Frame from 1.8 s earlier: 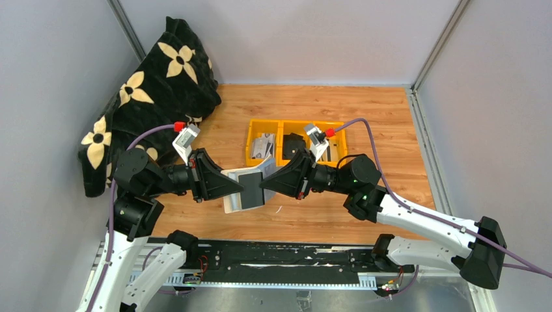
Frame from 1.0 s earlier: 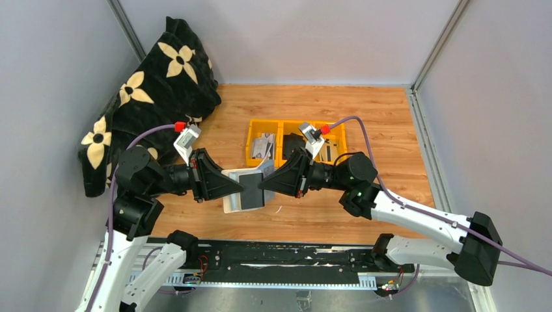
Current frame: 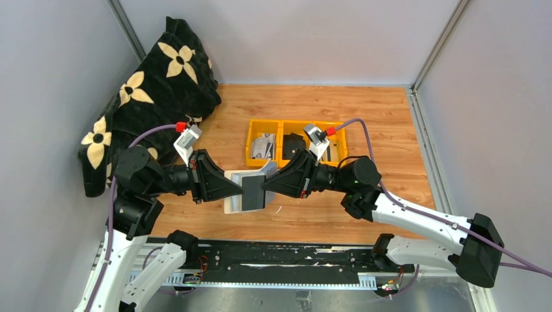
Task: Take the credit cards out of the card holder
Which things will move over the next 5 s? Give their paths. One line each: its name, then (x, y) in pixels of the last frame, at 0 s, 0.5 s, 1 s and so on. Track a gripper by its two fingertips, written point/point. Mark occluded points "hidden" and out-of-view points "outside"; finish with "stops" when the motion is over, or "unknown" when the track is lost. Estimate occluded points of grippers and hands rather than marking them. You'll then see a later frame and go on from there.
robot's right gripper: (263, 184)/(262, 183) (264, 186)/(264, 186) (266, 187)/(266, 187) (265, 190)/(265, 190) (269, 188)/(269, 188) (264, 193)/(261, 188) (261, 195)/(258, 190) (259, 191)/(259, 191) (268, 195)/(268, 195) (259, 191)/(259, 191) (256, 187)/(256, 187)

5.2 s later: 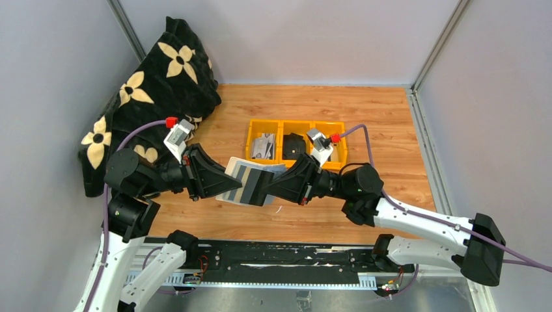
beige card holder: (250, 182) (245, 181) (249, 189) (245, 194) (243, 194) (240, 191) (241, 190) (242, 189) hidden (240, 188) (239, 184)
black credit card: (258, 187) (287, 165) (299, 135) (299, 136) (298, 144) stops
robot's left gripper: (241, 182)/(241, 183) (239, 181)/(239, 183) (242, 185)/(242, 186) (245, 192)/(246, 193) (248, 190)/(248, 191) (243, 178)/(244, 180) (239, 171)/(240, 172) (242, 180)/(244, 186) (245, 183)/(248, 205) (209, 133)/(228, 148) (202, 152)/(223, 158)
robot's right gripper: (262, 188)/(262, 188) (291, 170)/(291, 170) (306, 132)/(306, 132) (298, 133)/(298, 133) (294, 143)/(296, 143) (291, 121)/(307, 121) (302, 137)/(319, 137) (306, 146)/(323, 146) (313, 148)/(331, 149) (361, 147)/(385, 152) (383, 163)/(405, 172)

